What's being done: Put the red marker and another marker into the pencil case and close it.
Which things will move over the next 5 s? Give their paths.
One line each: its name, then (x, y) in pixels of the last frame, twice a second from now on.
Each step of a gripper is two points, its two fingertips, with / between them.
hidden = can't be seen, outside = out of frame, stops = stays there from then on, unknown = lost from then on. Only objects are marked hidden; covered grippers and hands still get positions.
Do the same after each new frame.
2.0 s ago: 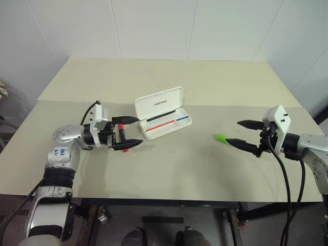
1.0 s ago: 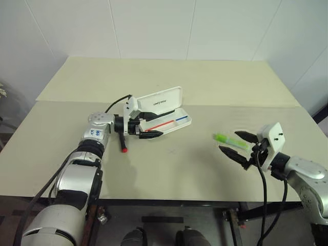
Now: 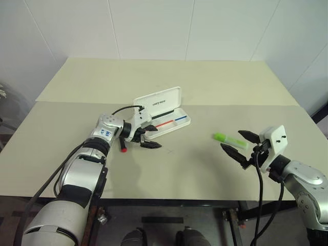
white pencil case: (162, 113) (162, 111) (168, 114) (180, 127) (190, 136) stops
left gripper: (158, 130)/(162, 146) (156, 131)/(158, 135) (154, 135)/(156, 139) (164, 147)/(165, 151) (172, 155)/(172, 160) (174, 154)/(173, 164) (175, 149)/(173, 172) (174, 141)/(174, 166) (163, 133)/(170, 157) (119, 123)/(141, 132) (107, 132)/(133, 136)
right gripper: (238, 131)/(220, 143) (235, 128)/(218, 140) (231, 122)/(217, 136) (233, 123)/(219, 138) (235, 126)/(222, 141) (238, 126)/(224, 140) (239, 122)/(225, 137) (235, 125)/(222, 140) (231, 124)/(218, 139) (225, 122)/(215, 138) (224, 122)/(214, 138)

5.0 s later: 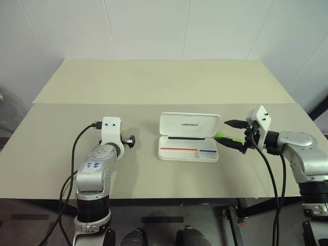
red and black marker: (122, 138) (121, 137) (124, 133) (145, 116) (175, 131) (186, 138) (187, 141) (189, 141) (186, 145) stops
left gripper: (107, 132)/(133, 136) (112, 135)/(127, 137) (120, 133)/(126, 135) (142, 116)/(146, 120) (170, 128)/(171, 136) (181, 135)/(183, 142) (184, 137)/(185, 144) (186, 137)/(187, 143) (185, 128)/(186, 144) (182, 115)/(184, 139) (168, 121)/(169, 147)
right gripper: (224, 122)/(214, 138) (224, 122)/(214, 138) (224, 122)/(214, 138) (225, 122)/(215, 138) (229, 125)/(218, 141) (231, 132)/(222, 150) (234, 130)/(226, 150) (236, 130)/(228, 150) (237, 130)/(228, 148) (238, 130)/(228, 146) (236, 128)/(226, 143)

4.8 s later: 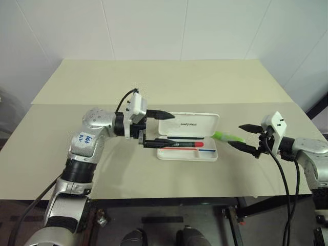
green highlighter: (229, 139) (227, 139) (226, 138) (225, 139) (236, 124) (243, 112) (218, 125) (187, 144) (178, 148) (179, 152) (180, 154)
left gripper: (175, 117)/(177, 143) (157, 127)/(157, 154) (144, 134)/(140, 161) (147, 127)/(145, 152) (146, 128)/(144, 153) (144, 131)/(142, 155) (137, 134)/(136, 157) (132, 135)/(131, 158) stops
right gripper: (238, 127)/(228, 142) (233, 130)/(223, 144) (230, 133)/(220, 145) (227, 136)/(221, 142) (238, 122)/(231, 128) (247, 110)/(239, 118) (222, 122)/(216, 131) (189, 139)/(186, 149) (178, 143)/(177, 153) (177, 141)/(177, 158) (177, 138)/(177, 159)

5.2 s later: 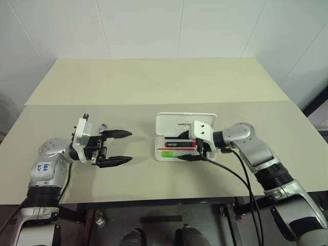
small grey-purple eraser: (104, 129) (104, 129) (104, 129) (104, 129) (105, 128) (107, 127) (117, 103) (170, 104) (191, 130) (208, 153) (212, 151)
left gripper: (132, 134)/(133, 158) (123, 126)/(130, 146) (101, 116)/(120, 123) (95, 121)/(116, 125) (98, 126)/(115, 129) (104, 127)/(109, 129) (113, 104)/(119, 107) (165, 103)/(169, 109) (187, 128)/(190, 134) (204, 150)/(206, 156) (208, 148)/(210, 154)
right gripper: (177, 137)/(177, 157) (181, 134)/(179, 154) (189, 130)/(186, 153) (198, 128)/(194, 151) (204, 127)/(199, 149) (206, 127)/(201, 149) (223, 126)/(216, 146) (236, 133)/(227, 153) (246, 136)/(236, 157) (253, 138)/(242, 158) (257, 138)/(245, 157)

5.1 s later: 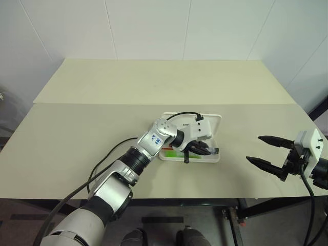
white pencil case: (189, 137) (189, 137) (189, 137) (189, 137) (189, 137) (189, 137) (189, 140) (191, 145) (191, 148) stops
left gripper: (209, 147)/(211, 153) (209, 145)/(211, 160) (203, 129)/(206, 151) (183, 108)/(186, 126) (162, 102)/(164, 108) (157, 102)/(158, 104) (160, 113)/(161, 115) (167, 129)/(167, 131) (170, 142)/(169, 145) (172, 147)/(171, 149) (176, 136)/(175, 139)
right gripper: (258, 137)/(246, 157) (258, 137)/(245, 156) (257, 136)/(244, 155) (251, 135)/(239, 154) (243, 134)/(233, 154) (245, 122)/(236, 142) (247, 117)/(241, 138) (246, 121)/(244, 144) (242, 122)/(240, 145) (238, 118)/(237, 141) (238, 114)/(236, 137)

